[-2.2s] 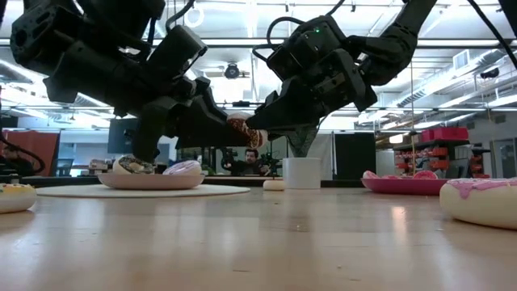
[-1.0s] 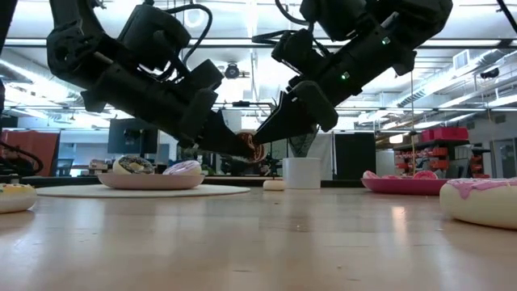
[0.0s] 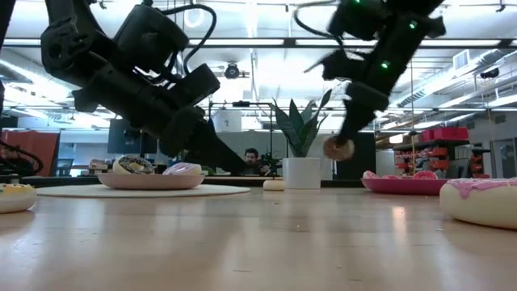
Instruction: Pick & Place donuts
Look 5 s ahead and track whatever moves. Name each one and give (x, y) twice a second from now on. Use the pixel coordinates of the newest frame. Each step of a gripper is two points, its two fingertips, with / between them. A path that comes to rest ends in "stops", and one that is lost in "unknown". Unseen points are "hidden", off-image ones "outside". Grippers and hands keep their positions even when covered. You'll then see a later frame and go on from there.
small chocolate drizzled donut: (338, 148) (379, 165) (380, 171) (379, 173) (378, 172) (374, 175) (370, 175) (366, 175) (361, 175) (367, 176) (371, 178)
robot's left gripper: (243, 164)/(246, 170) (243, 159)/(246, 165) (245, 157)/(247, 163) (245, 155)/(248, 161) (249, 150)/(252, 154) stops
robot's right gripper: (339, 144)/(340, 144) (385, 163)/(384, 163) (390, 169)/(389, 169) (391, 170)/(390, 170) (385, 167)/(384, 167) (381, 174)/(380, 174) (374, 173)/(364, 173) (369, 171)/(344, 169) (359, 170)/(336, 165) (367, 169)/(346, 165) (370, 159)/(349, 155)

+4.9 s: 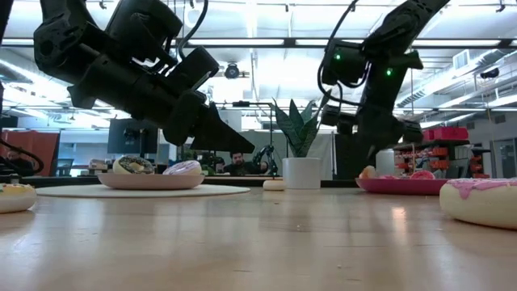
small chocolate drizzled donut: (369, 176) (380, 183) (382, 183) (384, 183) (373, 164) (333, 101) (323, 75) (320, 71) (315, 85) (311, 98) (313, 101)
robot's left gripper: (250, 147)/(254, 151) (250, 147)/(254, 151) (249, 150)/(252, 155) (249, 150)/(252, 154) (251, 149)/(252, 156) (278, 109)/(280, 120) (310, 83)/(312, 88) (315, 75)/(315, 75) (312, 88)/(313, 88) (304, 103)/(305, 103) (303, 100)/(303, 100)
robot's right gripper: (368, 160)/(348, 155) (375, 163)/(361, 155) (392, 178)/(388, 175) (394, 186)/(389, 182) (389, 169)/(389, 169) (331, 87)/(331, 87) (329, 63)/(329, 63) (324, 61)/(323, 62) (334, 84)/(321, 92) (325, 91)/(313, 95) (311, 94)/(308, 94)

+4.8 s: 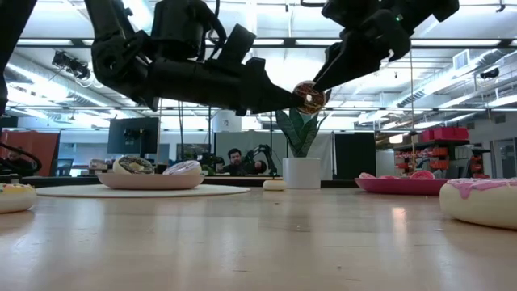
small chocolate drizzled donut: (309, 98) (319, 106) (385, 144) (428, 170) (431, 174) (428, 175) (435, 177) (431, 177) (435, 177) (439, 178) (442, 178)
robot's left gripper: (303, 103)/(303, 103) (300, 111)/(303, 111) (270, 166)/(277, 175) (255, 156)/(261, 163) stops
robot's right gripper: (316, 90)/(309, 91) (321, 105)/(320, 105) (399, 144)/(399, 144) (431, 175)/(432, 175) (427, 175)/(428, 176) (422, 174)/(424, 175) (431, 181)/(433, 181) (423, 178)/(425, 178) (423, 179)/(432, 181) (439, 166)/(452, 166) (408, 135)/(417, 136)

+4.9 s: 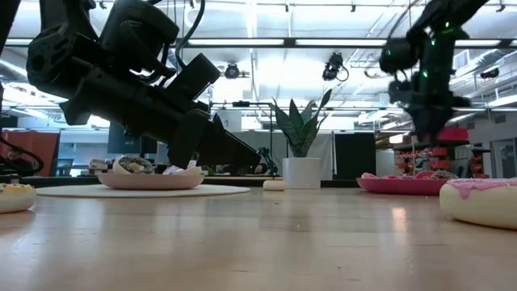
large pink frosted donut with white drizzle: hidden hidden hidden hidden (449, 179) (375, 140) (351, 130) (340, 127) (279, 125) (144, 124) (114, 147)
robot's left gripper: (256, 155)/(260, 161) (255, 156)/(259, 164) (255, 157)/(261, 164) (255, 158)/(261, 164) (264, 148)/(269, 157) (308, 122)/(317, 104) (320, 113)/(332, 95) (337, 122)/(347, 110) (292, 126)/(293, 126) (141, 122)/(142, 122) (110, 145)/(112, 144)
robot's right gripper: (422, 141)/(432, 141) (399, 141)/(400, 145) (480, 168)/(475, 175) (495, 183)/(471, 195) (444, 178)/(437, 179) (365, 125)/(365, 124) (348, 116)/(349, 114) (346, 112)/(347, 110) (348, 121)/(351, 115) (354, 131)/(358, 126) (364, 130)/(364, 125)

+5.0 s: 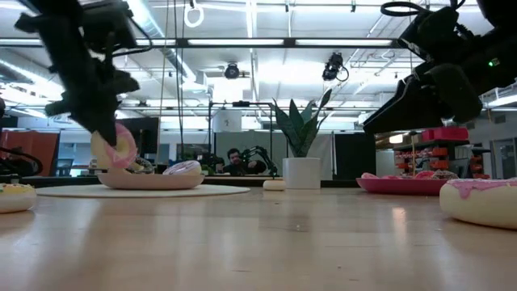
large pink frosted donut with white drizzle: (114, 147) (117, 153) (122, 158) (132, 165) (142, 172) (149, 177) (150, 177) (182, 135) (191, 101) (188, 85) (196, 90)
robot's left gripper: (110, 145)/(112, 144) (109, 147)/(110, 146) (115, 163)/(117, 162) (117, 163)/(126, 159) (130, 139)/(143, 133) (158, 161)/(163, 162) (160, 175)/(162, 176) (181, 138)/(181, 138) (187, 73)/(187, 72) (183, 67)/(183, 67) (194, 69)/(190, 64)
robot's right gripper: (364, 130)/(364, 125) (364, 129)/(364, 125) (364, 130)/(364, 125) (364, 129)/(364, 125) (364, 130)/(364, 125) (359, 129)/(360, 124) (359, 128)/(360, 124) (340, 114)/(339, 111) (235, 102)/(234, 90) (208, 74)/(205, 68) (211, 82)/(211, 81)

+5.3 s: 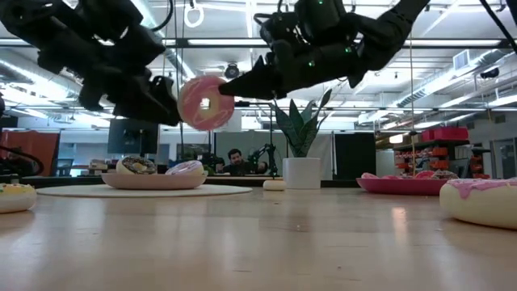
large pink frosted donut with white drizzle: (206, 103) (207, 98) (197, 116) (124, 153) (127, 161) (126, 167) stops
robot's left gripper: (191, 120)/(177, 124) (199, 98)/(198, 96) (188, 110)/(188, 110) (116, 141)/(117, 141) (124, 156)/(125, 155) (115, 163)/(122, 160) (101, 133)/(118, 127) (132, 130)/(140, 128) (156, 104)/(152, 100) (184, 125)/(183, 128) (208, 121)/(208, 125)
robot's right gripper: (221, 91)/(221, 92) (222, 88)/(222, 88) (226, 104)/(227, 106) (234, 117)/(233, 122) (237, 124)/(236, 127) (239, 128)/(237, 130) (240, 130)/(239, 132) (282, 151)/(281, 149) (395, 131)/(379, 141) (502, 127)/(454, 149) outside

